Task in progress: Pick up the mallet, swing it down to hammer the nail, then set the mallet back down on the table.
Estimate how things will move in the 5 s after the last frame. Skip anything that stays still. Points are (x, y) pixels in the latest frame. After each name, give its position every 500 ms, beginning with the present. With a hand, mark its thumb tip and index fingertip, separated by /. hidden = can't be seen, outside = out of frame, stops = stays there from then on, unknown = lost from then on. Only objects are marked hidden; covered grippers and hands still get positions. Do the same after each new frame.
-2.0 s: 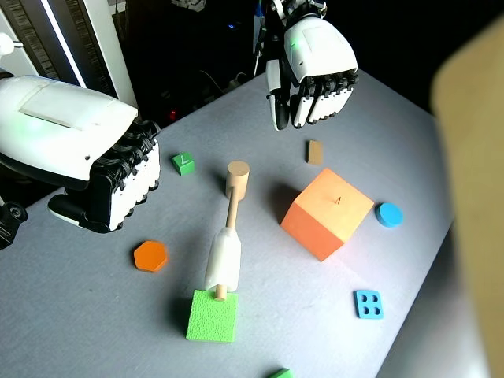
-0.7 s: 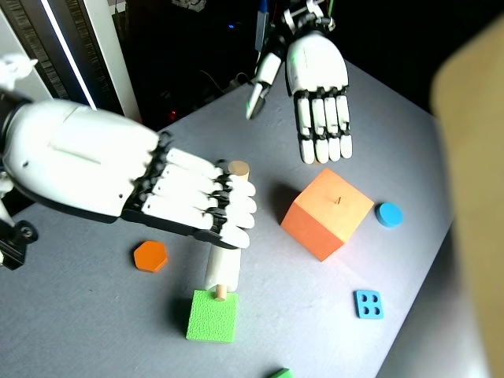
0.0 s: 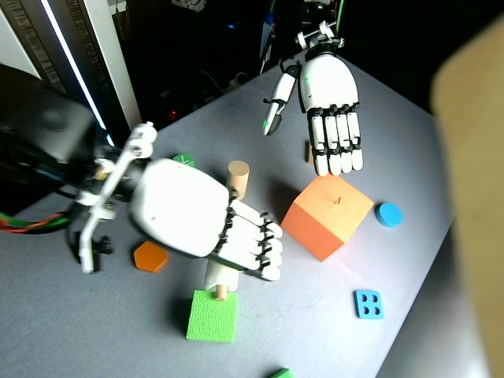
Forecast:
wooden mallet with white grip: (228, 235) (228, 235) (228, 235) (228, 235) (228, 235) (230, 234) (229, 230) (225, 223) (202, 234) (206, 225) (268, 224)
left robot hand: (226, 209)/(279, 233) (239, 219)/(282, 243) (242, 225)/(284, 250) (235, 232)/(279, 251) (228, 236)/(279, 254) (225, 235)/(257, 245) (222, 232)/(242, 237) (220, 226)/(235, 229) (196, 232)/(209, 236) (199, 221)/(217, 233) (261, 216)/(280, 230)
right robot hand: (266, 132)/(322, 173) (265, 139)/(320, 180) (267, 143)/(320, 183) stops

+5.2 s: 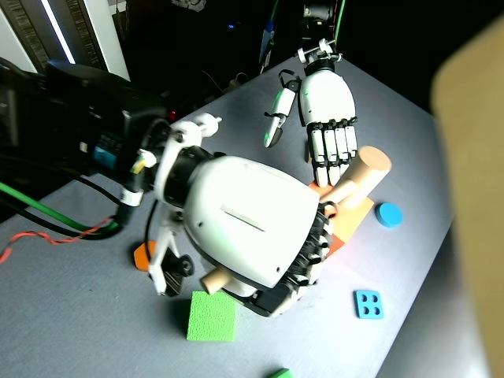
wooden mallet with white grip: (293, 224) (314, 207) (304, 220) (286, 226) (233, 227) (227, 221) (238, 218) (242, 218) (244, 217) (245, 216) (247, 214)
left robot hand: (286, 213)/(305, 229) (306, 196)/(323, 213) (295, 209)/(312, 225) (278, 216)/(296, 232) (232, 214)/(248, 229) (226, 210)/(240, 223) (236, 207)/(250, 219) (241, 208)/(255, 219) (242, 207)/(257, 219) (243, 206)/(258, 217) (245, 203)/(260, 215)
right robot hand: (267, 146)/(323, 184) (268, 146)/(323, 185) (268, 146)/(323, 185) (268, 146)/(323, 185) (268, 146)/(323, 186) (270, 149)/(325, 190) (276, 141)/(336, 184) (275, 131)/(336, 175) (274, 128)/(335, 173) stops

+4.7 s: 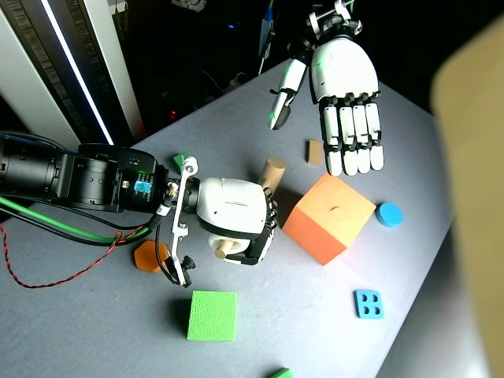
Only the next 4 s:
wooden mallet with white grip: (247, 213) (247, 214) (247, 216) (247, 217) (255, 237) stops
left robot hand: (246, 202)/(260, 214) (245, 204)/(260, 216) (243, 205)/(264, 220) (239, 204)/(279, 226) (236, 206)/(284, 234) (209, 198)/(272, 225) (157, 209)/(220, 235) (150, 198)/(207, 223) (146, 201)/(193, 222)
right robot hand: (272, 128)/(335, 173) (273, 128)/(335, 174) (272, 129)/(335, 175) (272, 128)/(334, 175) (272, 128)/(334, 175) (268, 127)/(328, 175) (265, 128)/(326, 176) (263, 128)/(310, 174) (265, 130)/(310, 158)

